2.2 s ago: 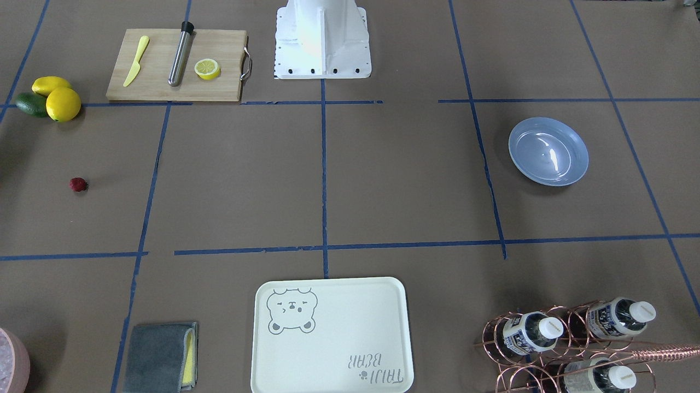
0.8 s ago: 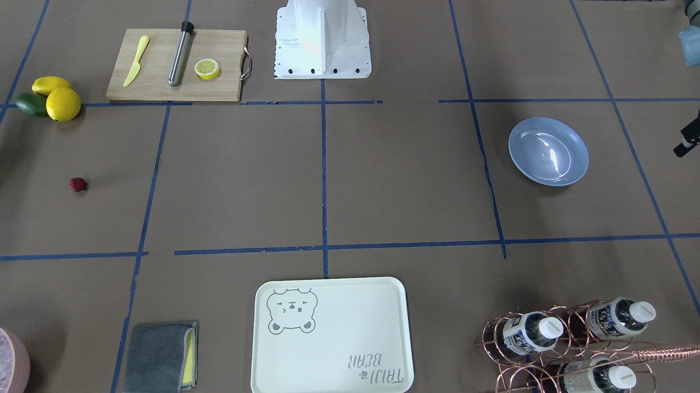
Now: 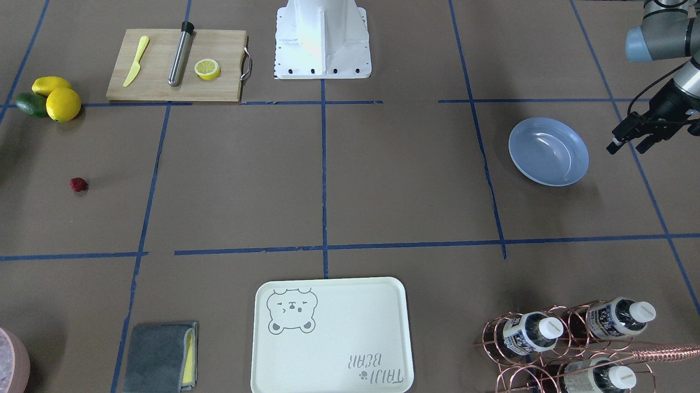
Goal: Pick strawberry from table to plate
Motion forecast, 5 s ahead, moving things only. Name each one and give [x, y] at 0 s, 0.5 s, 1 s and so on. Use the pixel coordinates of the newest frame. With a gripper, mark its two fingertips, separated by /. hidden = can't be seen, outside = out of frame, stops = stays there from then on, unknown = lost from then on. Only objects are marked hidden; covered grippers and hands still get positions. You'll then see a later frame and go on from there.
blue plate: [548, 152] [548, 152] [548, 152] [547, 155] [528, 149] [506, 142] [460, 143] [372, 157] [340, 164] [332, 167] [325, 171]
robot's left gripper: [639, 152]/[611, 152] [611, 156]/[584, 157] [596, 156]/[574, 157] [584, 158]/[579, 158] [578, 145]/[576, 145] [561, 129]/[560, 129] [498, 145]/[497, 145] [407, 153]/[406, 153] [370, 153]/[368, 154] [367, 149]/[358, 150] [385, 141]/[354, 143]
robot's right gripper: outside outside outside outside outside outside [18, 187]/outside [62, 194]/[18, 195] [67, 192]/[25, 194] [67, 190]/[25, 191] [79, 182]/[37, 185]

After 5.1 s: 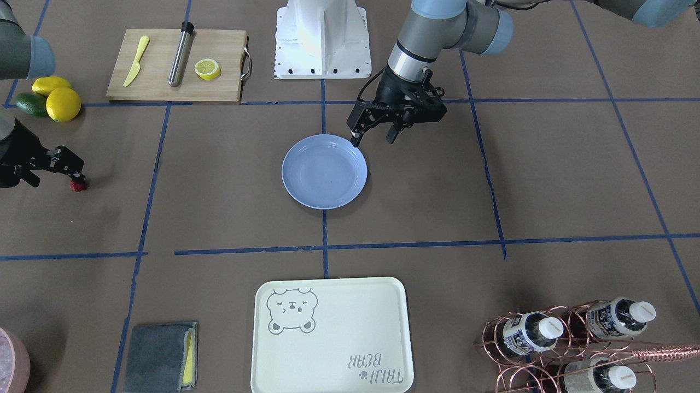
red strawberry: [79, 184] [79, 184] [79, 184] [79, 182] [81, 177] [82, 173] [162, 165] [247, 157] [306, 157] [322, 166] [322, 168]
robot's left gripper: [388, 141]/[355, 144] [397, 145]/[364, 147] [398, 145]/[364, 148] [397, 145]/[364, 147] [397, 144]/[363, 146] [424, 152]/[388, 155] [495, 168]/[454, 172] [602, 179]/[555, 179] outside/[661, 186] outside/[673, 187] outside/[674, 188]
robot's right gripper: [80, 182]/[39, 184] [91, 182]/[50, 185] [91, 185]/[58, 187] [90, 185]/[63, 187] [84, 186]/[71, 187] [86, 174]/[73, 176] [155, 174]/[142, 177] [265, 159]/[251, 160] [316, 160]/[304, 161] [328, 169]/[317, 170] [328, 173]/[317, 174]

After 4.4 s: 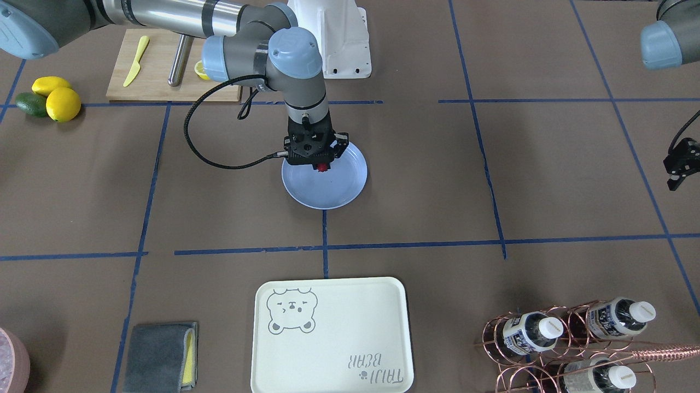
robot's left gripper: outside/[673, 187] outside/[674, 188] outside/[674, 189] outside/[674, 190] outside/[677, 189] outside outside outside stops
robot's right gripper: [328, 168]/[316, 169] [328, 173]/[317, 173] [331, 173]/[315, 173] [342, 166]/[305, 168] [293, 147]/[249, 150] [160, 150]/[107, 159] outside outside outside outside outside

